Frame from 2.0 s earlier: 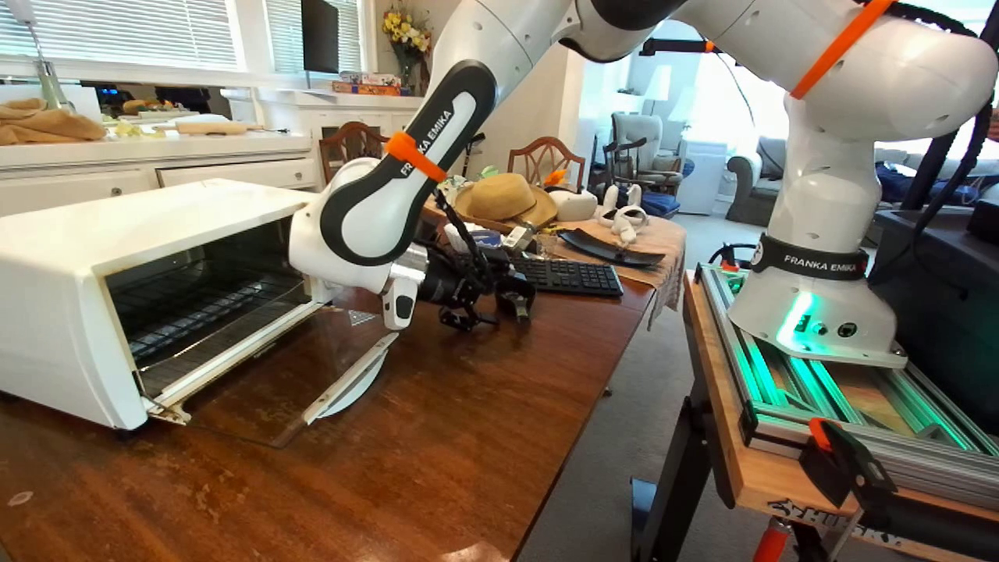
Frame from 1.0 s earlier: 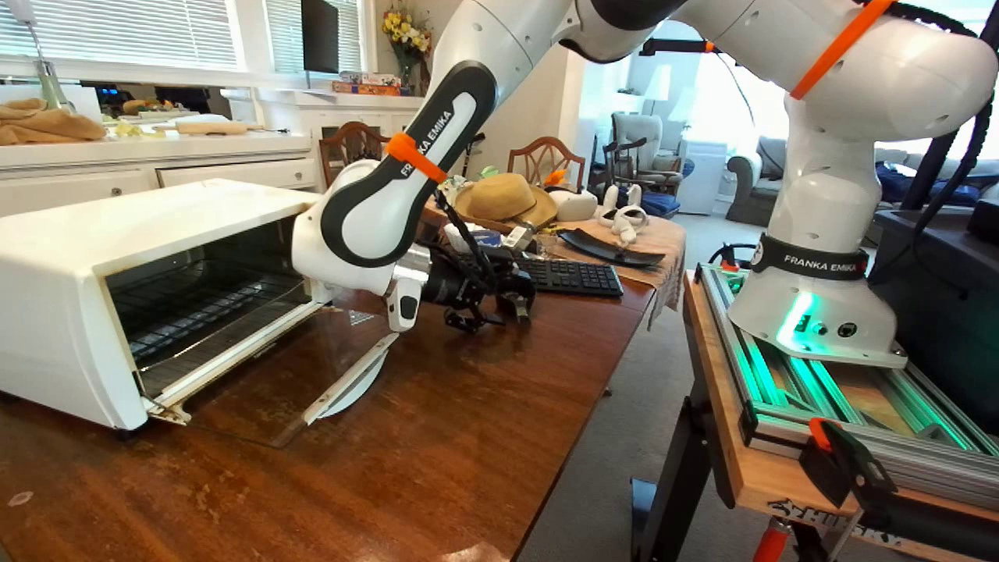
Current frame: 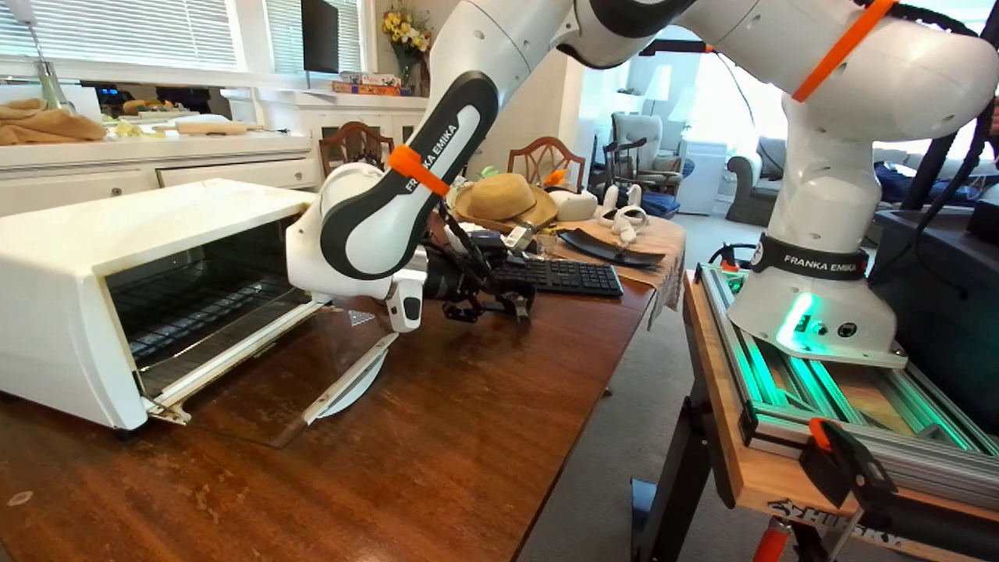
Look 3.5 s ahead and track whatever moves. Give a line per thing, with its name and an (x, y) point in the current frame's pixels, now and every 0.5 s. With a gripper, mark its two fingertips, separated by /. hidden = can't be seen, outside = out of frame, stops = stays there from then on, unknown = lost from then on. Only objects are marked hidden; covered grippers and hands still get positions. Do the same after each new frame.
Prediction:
gripper: (502, 304)/(521, 263) (487, 306)/(506, 263) (495, 306)/(511, 261) (502, 310)/(519, 265) (503, 316)/(522, 273) (516, 315)/(529, 286) (525, 307)/(528, 302) (530, 302)/(531, 299)

